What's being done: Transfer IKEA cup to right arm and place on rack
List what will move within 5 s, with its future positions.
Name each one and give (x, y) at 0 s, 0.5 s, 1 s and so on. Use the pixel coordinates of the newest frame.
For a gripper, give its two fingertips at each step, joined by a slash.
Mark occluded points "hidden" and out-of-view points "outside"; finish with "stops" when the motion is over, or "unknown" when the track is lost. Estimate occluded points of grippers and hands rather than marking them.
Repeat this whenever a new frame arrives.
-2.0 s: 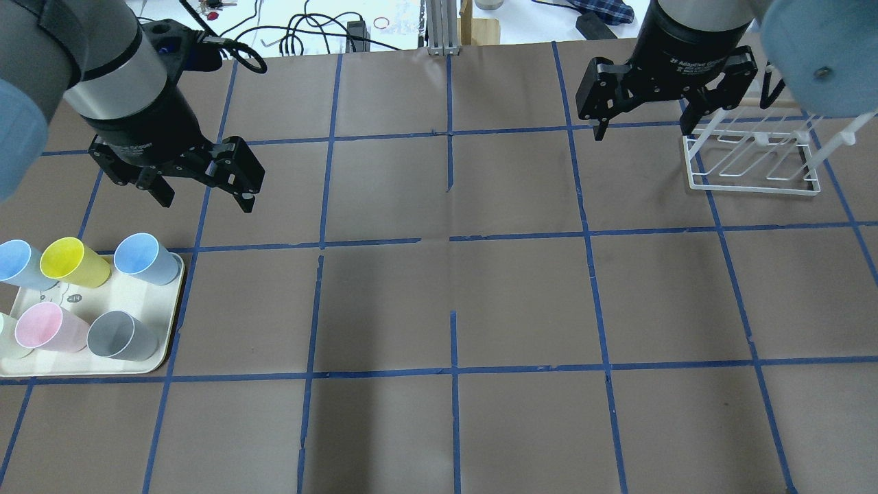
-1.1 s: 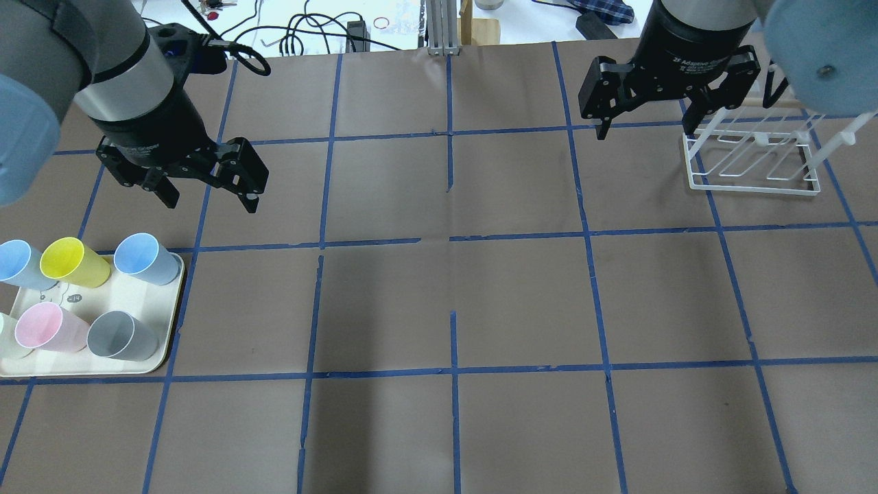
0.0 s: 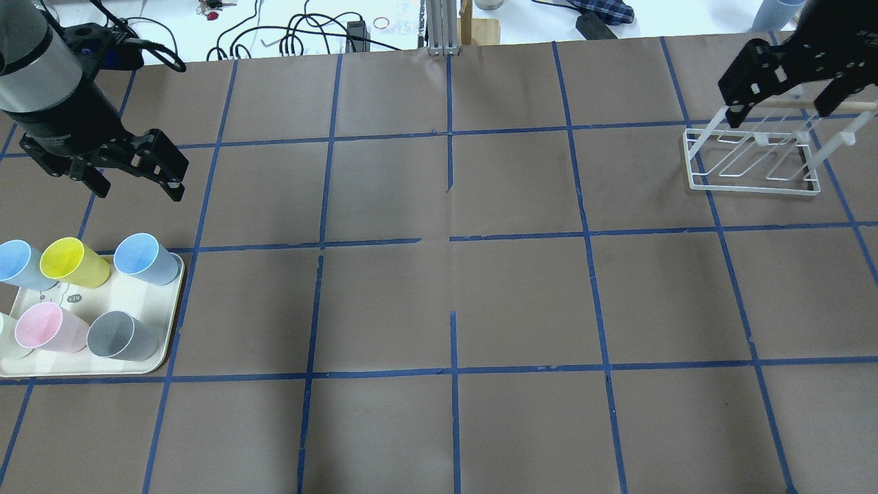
light blue cup: (145, 258) (145, 258) (145, 258) (145, 258) (145, 258) (145, 258) (145, 258) (143, 256) (147, 243) (184, 202) (239, 148)
robot's left gripper: (109, 192)/(178, 195) (91, 193)/(157, 196) (77, 194)/(140, 200) (42, 196)/(94, 211) (50, 199)/(89, 225) (78, 208)/(108, 236) (100, 219)/(127, 244) (119, 231)/(135, 247) (135, 234)/(136, 235) (141, 203)/(142, 204) (193, 175)/(194, 174)
robot's right gripper: (732, 121)/(814, 112) (817, 136)/outside outside (869, 182)/outside (810, 170)/(826, 210) (786, 140)/(775, 206) (787, 98)/(763, 188) (731, 104)/(718, 196) (620, 96)/(615, 184) (522, 79)/(522, 167) (503, 81)/(504, 168)

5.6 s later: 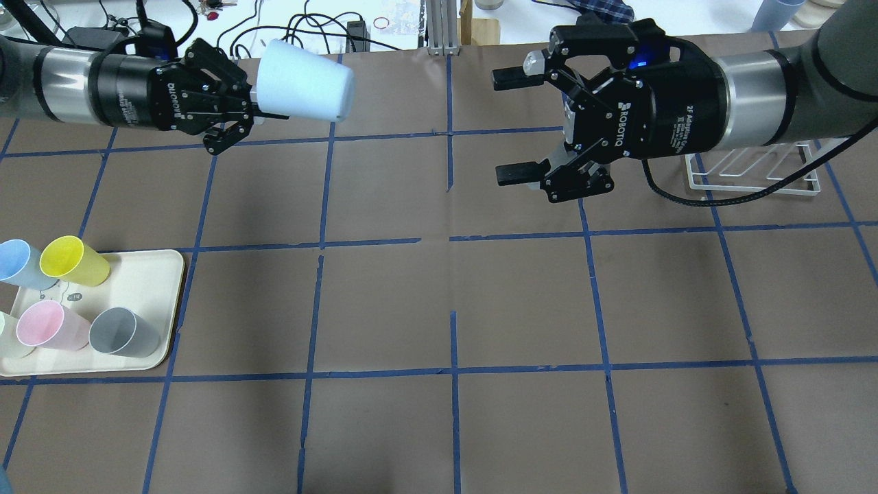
light blue cup: (305, 84) (361, 73) (401, 84) (423, 89) stops
robot's left gripper: (293, 110)/(293, 107) (372, 101)/(372, 99) (403, 121)/(403, 118) (408, 126)/(408, 123) (409, 125)/(409, 123) (409, 125)/(409, 123) (409, 125)/(409, 122) (409, 125)/(409, 122) (409, 124)/(409, 121) (409, 124)/(408, 121) (410, 135)/(406, 110)
robot's right gripper: (492, 85)/(496, 173) (491, 70)/(492, 159) (493, 54)/(491, 142) (495, 47)/(491, 133) (482, 53)/(481, 138) (469, 52)/(469, 137) (465, 55)/(466, 133) (456, 53)/(457, 128) (453, 50)/(454, 124) (449, 56)/(450, 117) (448, 55)/(450, 115)

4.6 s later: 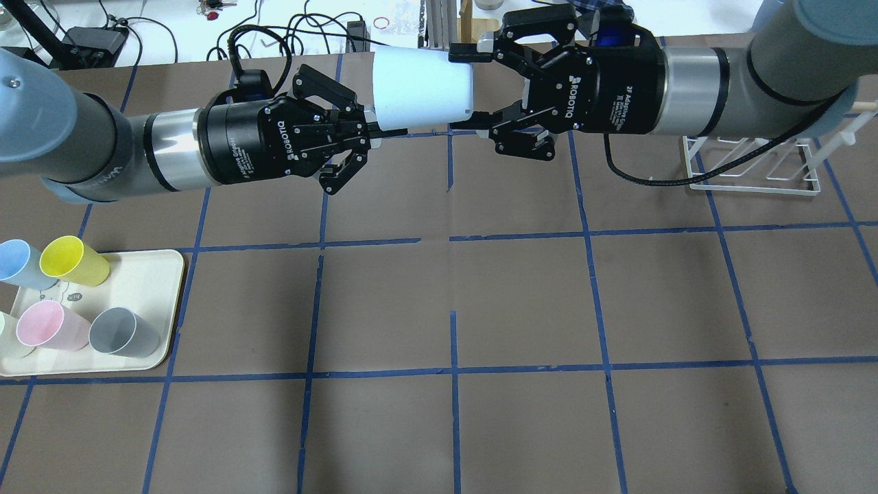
light blue cup: (423, 86) (421, 85) (428, 111) (436, 140) (461, 166) (518, 184) (605, 175) (695, 144) (747, 118) (760, 115) (764, 122)
robot's left gripper: (409, 124)/(408, 121) (407, 142)/(401, 101) (352, 149)/(334, 68) (299, 167)/(296, 90) (231, 226)/(271, 178) (209, 234)/(271, 208) (207, 220)/(274, 207) (187, 221)/(256, 213) stops
robot's right gripper: (449, 56)/(450, 116) (448, 55)/(450, 115) (449, 52)/(450, 112) (449, 78)/(454, 133) (471, 142)/(492, 180) (518, 166)/(549, 186) (596, 163)/(632, 170) (689, 136)/(731, 131) (746, 103)/(791, 94) (745, 108)/(787, 100) (754, 114)/(795, 108)

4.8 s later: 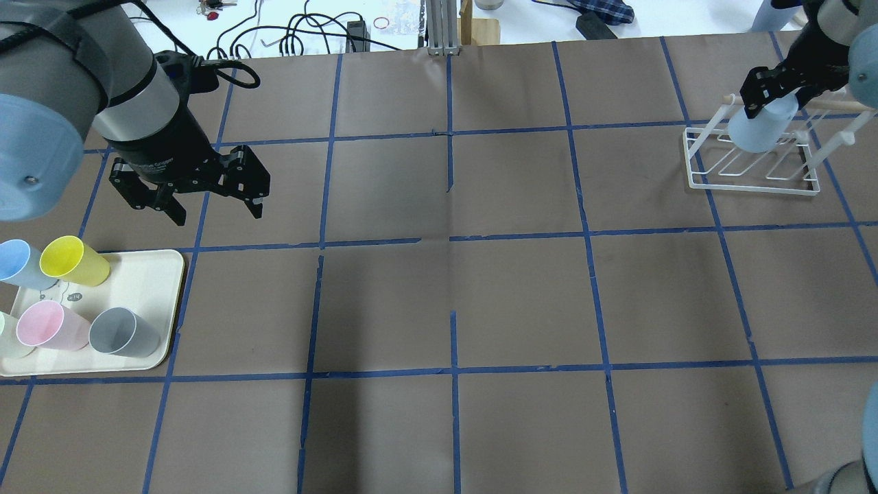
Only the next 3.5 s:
light blue cup: (763, 121) (762, 127) (749, 154) stops
robot's right gripper: (750, 113)/(792, 106) (752, 114)/(793, 107) (743, 111)/(802, 102) (741, 110)/(801, 100) (696, 116)/(759, 102) (622, 137)/(690, 118) (600, 151)/(673, 139) (600, 147)/(675, 139)

